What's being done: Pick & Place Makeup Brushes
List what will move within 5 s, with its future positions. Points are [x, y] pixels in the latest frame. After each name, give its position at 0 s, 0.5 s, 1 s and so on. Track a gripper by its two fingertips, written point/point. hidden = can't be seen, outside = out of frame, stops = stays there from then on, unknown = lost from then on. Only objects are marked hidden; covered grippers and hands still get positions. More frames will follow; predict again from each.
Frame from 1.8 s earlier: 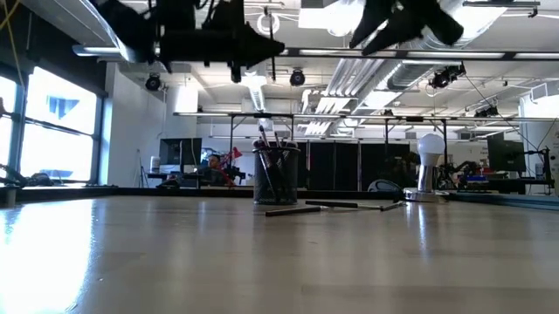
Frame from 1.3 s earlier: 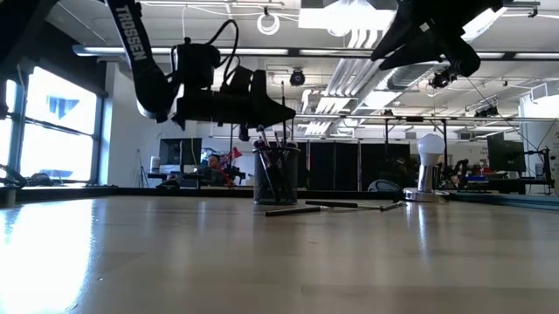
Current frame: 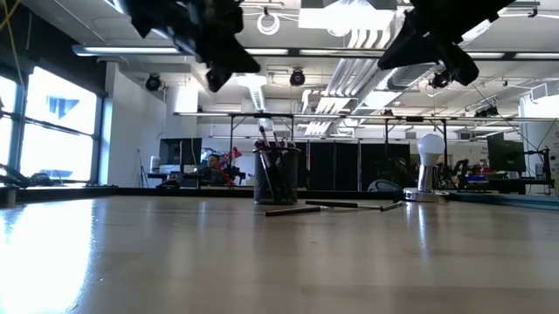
slim black makeup brush: [393, 207] [393, 207] [393, 207] [393, 207] [402, 207] [445, 210] [392, 173] [315, 127] [284, 157] [282, 169] [282, 169]
robot's left gripper: [262, 68]/[262, 68] [199, 82]/[199, 82] [186, 86]/[186, 86] [177, 96]/[177, 96] [177, 96]/[177, 96] [179, 95]/[179, 95] [178, 96]/[178, 96] [179, 96]/[179, 96] [180, 98]/[180, 98] [190, 94]/[190, 92] [193, 84]/[191, 68]
robot's right gripper: [377, 66]/[379, 68] [341, 104]/[342, 104] [384, 164]/[393, 164] [394, 202]/[414, 204] [404, 208]/[417, 209] [414, 213]/[415, 213] [383, 163]/[383, 163] [290, 65]/[290, 65] [283, 126]/[284, 126] [306, 91]/[311, 94] [372, 121]/[372, 122]

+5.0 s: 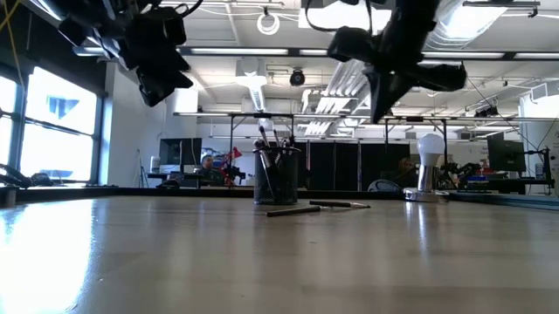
black makeup brush with rounded bristles: [340, 205] [340, 205] [340, 205] [340, 205] [340, 205] [362, 206] [407, 205] [409, 210] stops
robot's left gripper: [193, 84]/[191, 68] [160, 81]/[154, 67] [147, 90]/[141, 76] [137, 96]/[131, 83] [136, 98]/[130, 85] [137, 98]/[131, 85] [152, 103]/[149, 91] [184, 85]/[183, 72] [195, 115]/[196, 104] [199, 129]/[202, 118] [204, 122]/[207, 111]
robot's right gripper: [372, 121]/[372, 122] [357, 133]/[357, 133] [365, 158]/[369, 157] [359, 189]/[371, 189] [365, 207]/[376, 208] [372, 211]/[379, 211] [366, 213]/[366, 213] [356, 162]/[356, 162] [348, 131]/[348, 131] [357, 182]/[354, 181] [358, 198]/[354, 197]

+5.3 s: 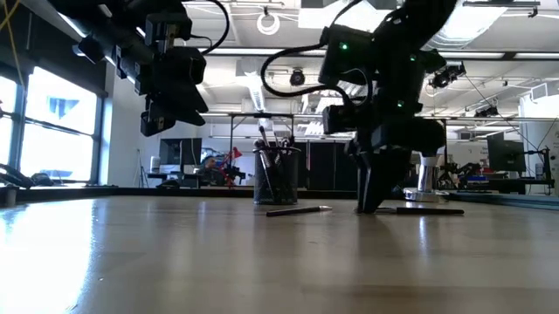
black makeup brush with rounded bristles: [409, 210] [411, 210] [390, 180] [331, 64] [318, 30] [309, 12] [297, 30] [266, 39] [241, 55] [253, 96] [272, 158]
robot's left gripper: [204, 122]/[207, 111] [215, 110]/[218, 98] [218, 108]/[220, 96] [271, 57]/[271, 33] [316, 9]/outside [330, 10]/outside [324, 30]/[324, 28] [290, 43]/[290, 42] [250, 45]/[251, 45] [265, 88]/[266, 87] [279, 133]/[281, 131]
robot's right gripper: [365, 213]/[360, 211] [361, 222]/[360, 221] [346, 170]/[346, 170] [302, 33]/[302, 33] outside outside [300, 1]/[301, 9] [312, 38]/[316, 50] [330, 70]/[336, 80] [330, 74]/[338, 82] [334, 77]/[343, 85]

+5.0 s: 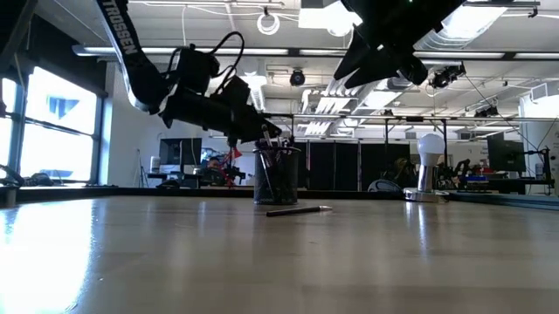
black makeup brush with fine tip: [299, 211] [299, 211] [299, 211] [299, 211] [299, 211] [299, 211] [299, 211] [304, 210] [331, 208] [358, 205] [370, 192]
robot's left gripper: [279, 133]/[281, 131] [294, 111]/[297, 105] [293, 106]/[296, 96] [250, 76]/[254, 71] [213, 97]/[213, 97] [170, 83]/[170, 83] [153, 71]/[153, 71] [129, 80]/[129, 80] [123, 87]/[123, 87] [126, 84]/[126, 84] [146, 83]/[146, 83]
robot's right gripper: [334, 77]/[343, 85] [337, 81]/[346, 88] [336, 82]/[345, 90] [341, 88]/[349, 95] [330, 73]/[335, 79] [281, 74]/[281, 74] [320, 161]/[326, 162] [321, 206]/[337, 208] [335, 218]/[338, 218] [324, 218]/[324, 218] [320, 169]/[320, 169]

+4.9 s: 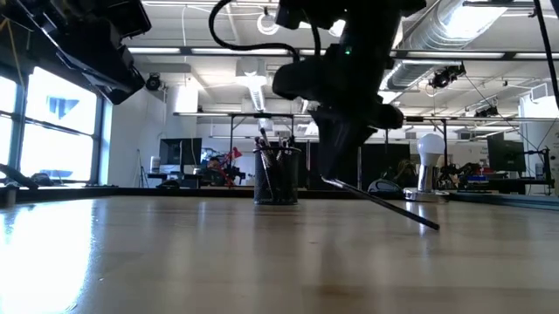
black makeup brush with fine tip: [379, 202] [334, 153] [288, 104] [285, 156] [287, 167] stops
robot's left gripper: [137, 85]/[137, 85] [175, 81]/[175, 81] [198, 77]/[198, 77] [211, 86]/[211, 86] [211, 86]/[211, 86] [197, 84]/[197, 84] [146, 86]/[146, 86] [115, 73]/[115, 73] [124, 80]/[124, 80] [140, 91]/[140, 91] [142, 111]/[142, 111]
robot's right gripper: [322, 175]/[322, 175] [326, 163]/[326, 163] [302, 73]/[302, 73] [293, 121]/[293, 121] [294, 100]/[297, 103] [287, 86]/[289, 90] [279, 72]/[279, 72] [278, 65]/[278, 65] [278, 64]/[278, 64] [277, 62]/[277, 62] [286, 78]/[286, 78]

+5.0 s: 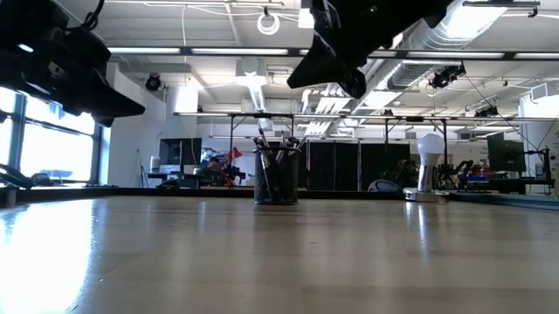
robot's left gripper: [142, 113]/[142, 113] [147, 88]/[147, 88] stops
robot's right gripper: [287, 80]/[287, 80] [329, 69]/[329, 69] [367, 38]/[367, 38] [405, 62]/[405, 62] [439, 60]/[439, 60] [446, 57]/[446, 57] [445, 70]/[445, 70] stops

